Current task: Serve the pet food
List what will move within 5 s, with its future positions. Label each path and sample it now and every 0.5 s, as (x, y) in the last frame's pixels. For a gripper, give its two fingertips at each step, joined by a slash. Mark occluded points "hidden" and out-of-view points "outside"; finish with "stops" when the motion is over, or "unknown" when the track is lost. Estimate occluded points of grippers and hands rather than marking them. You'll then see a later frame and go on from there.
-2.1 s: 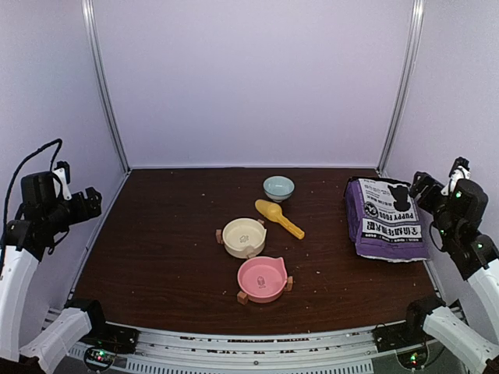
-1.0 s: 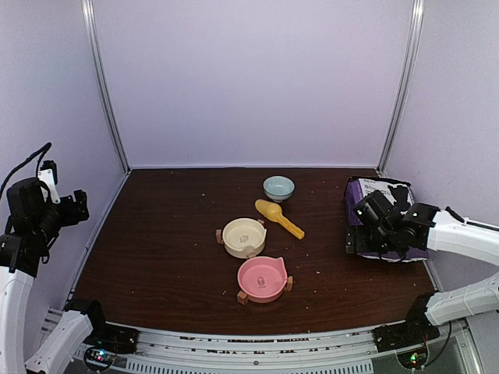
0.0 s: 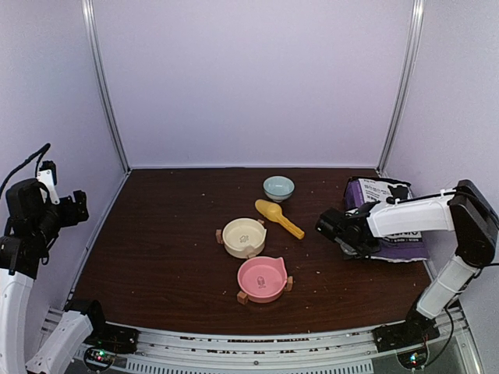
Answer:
purple pet food bag: (385, 219) (387, 218) (391, 217) (387, 216) (375, 218) (355, 231) (349, 235) (349, 235) (352, 232) (351, 231) (348, 233)
robot's left gripper: (54, 201)/(85, 195) (55, 202)/(86, 196) (71, 197)/(99, 195) (108, 189)/(130, 198) (194, 166)/(212, 189) (302, 176)/(322, 205) (340, 183)/(359, 212) (345, 201)/(353, 215) (345, 213)/(346, 213) (331, 216)/(332, 216) (335, 220)/(335, 220)
robot's right gripper: (356, 247)/(374, 242) (365, 245)/(366, 244) (359, 224)/(359, 224) (368, 203)/(368, 203) (375, 188)/(375, 188) (358, 194)/(359, 194) (349, 198)/(349, 198) (348, 201)/(348, 201) (343, 185)/(358, 178) (395, 163)/(411, 180) (374, 176)/(386, 196)

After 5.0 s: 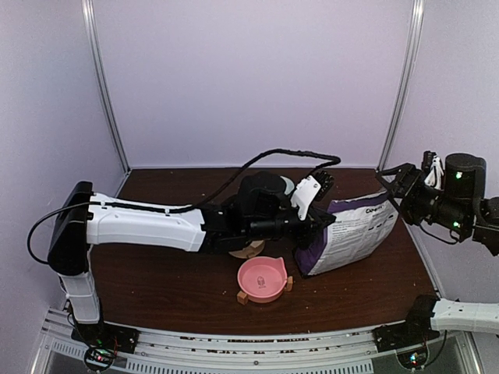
purple pet food bag: (349, 232) (342, 236) (340, 238) (298, 225) (255, 212) (209, 268) stops
robot's left gripper: (334, 219)/(334, 220) (339, 229)/(339, 229) (336, 227)/(338, 232) (269, 139)/(287, 153) (145, 142)/(173, 143) (143, 155)/(166, 155) (178, 189)/(197, 188) (188, 191)/(206, 189) (188, 188)/(205, 187) stops
robot's right gripper: (376, 175)/(388, 195) (365, 192)/(377, 209) (371, 202)/(371, 202) (369, 157)/(369, 157) (283, 166)/(283, 166) (199, 218)/(199, 218) (199, 226)/(199, 226) (204, 203)/(219, 200) (225, 201)/(233, 201) (221, 210)/(226, 210) (221, 213)/(224, 214)

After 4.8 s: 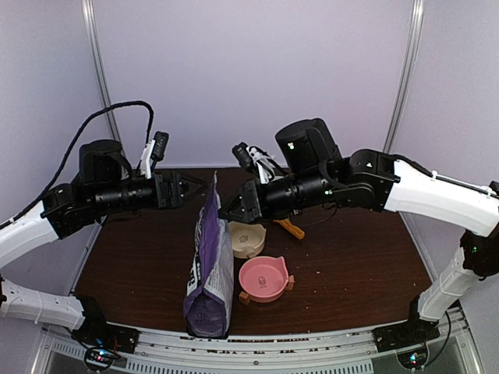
robot's left gripper: (188, 187)/(206, 185) (188, 186)/(206, 184) (186, 186)/(204, 184) (181, 200)/(199, 199) (173, 199)/(189, 196) (181, 203)/(195, 200) (181, 206)/(194, 204) (186, 210)/(197, 208) (202, 209)/(203, 208) (198, 204)/(198, 204) (192, 206)/(200, 203)
robot's right gripper: (221, 213)/(224, 213) (218, 216)/(221, 216) (206, 215)/(207, 215) (191, 215)/(191, 215) (190, 215)/(190, 215) (191, 215)/(191, 215) (193, 215)/(193, 215) (194, 216)/(194, 216) (198, 218)/(198, 218) (210, 216)/(210, 216) (209, 217)/(209, 217)

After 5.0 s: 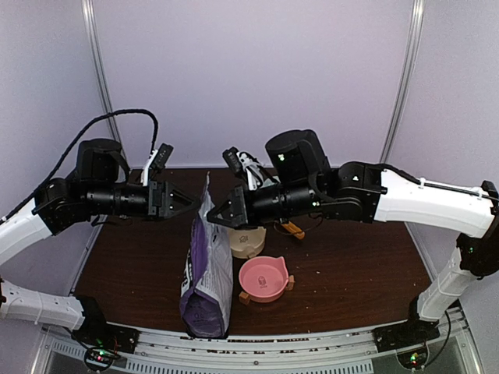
robot's left gripper: (192, 207)/(200, 203) (199, 204)/(209, 200) (200, 213)/(206, 211) (208, 213)/(208, 213) (205, 213)/(205, 213) (200, 211)/(200, 211) (198, 211)/(198, 211) (197, 212)/(197, 212) (188, 209)/(188, 209) (186, 207)/(194, 204) (192, 209)/(205, 205)
robot's right gripper: (209, 217)/(209, 217) (209, 218)/(209, 218) (210, 218)/(210, 218) (210, 219)/(211, 219) (202, 220)/(205, 220) (204, 218)/(204, 218) (205, 218)/(205, 218) (209, 219)/(209, 219) (219, 221)/(219, 221) (209, 219)/(209, 219) (198, 218)/(198, 218)

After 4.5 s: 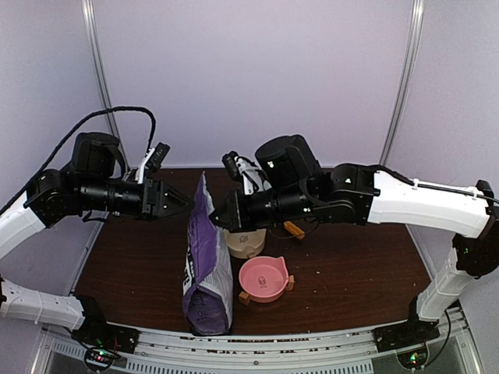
robot's left gripper: (186, 208)/(193, 205) (192, 209)/(205, 205) (185, 212)/(198, 209) (190, 214)/(200, 212) (201, 213)/(201, 213) (198, 209)/(198, 209) (194, 211)/(194, 211) (183, 200)/(183, 200) (173, 198)/(175, 198) (182, 192)/(205, 188) (186, 218)/(205, 218)
robot's right gripper: (211, 220)/(211, 220) (198, 218)/(198, 218) (198, 218)/(198, 218) (199, 219)/(199, 219) (199, 221)/(199, 221) (205, 215)/(205, 215) (216, 217)/(216, 217) (222, 214)/(222, 214) (224, 213)/(224, 213) (214, 213)/(214, 213) (214, 213)/(214, 213)

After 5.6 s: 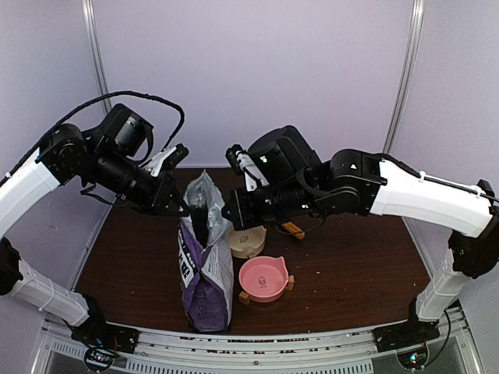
purple pet food bag: (206, 254) (194, 246) (168, 228) (163, 218) stops
yellow plastic scoop: (278, 217) (278, 217) (278, 217) (278, 217) (278, 217) (278, 217) (278, 217) (281, 216) (288, 185) (291, 188) (279, 205)
robot's left gripper: (187, 213)/(187, 213) (174, 202)/(174, 202) (151, 173)/(151, 173) (148, 164)/(148, 163) (126, 159)/(147, 150) (102, 162)/(127, 153) (94, 162)/(119, 154) (98, 168)/(124, 164) (117, 159)/(140, 165) (158, 150)/(174, 171) (198, 172)/(206, 204)
robot's right gripper: (225, 211)/(225, 211) (232, 205)/(237, 205) (271, 192)/(291, 190) (291, 214)/(312, 211) (291, 228)/(310, 222) (294, 237)/(308, 230) (294, 236)/(303, 231) (296, 235)/(301, 232) (303, 218)/(309, 216) (312, 219)/(317, 219) (314, 253)/(315, 254)

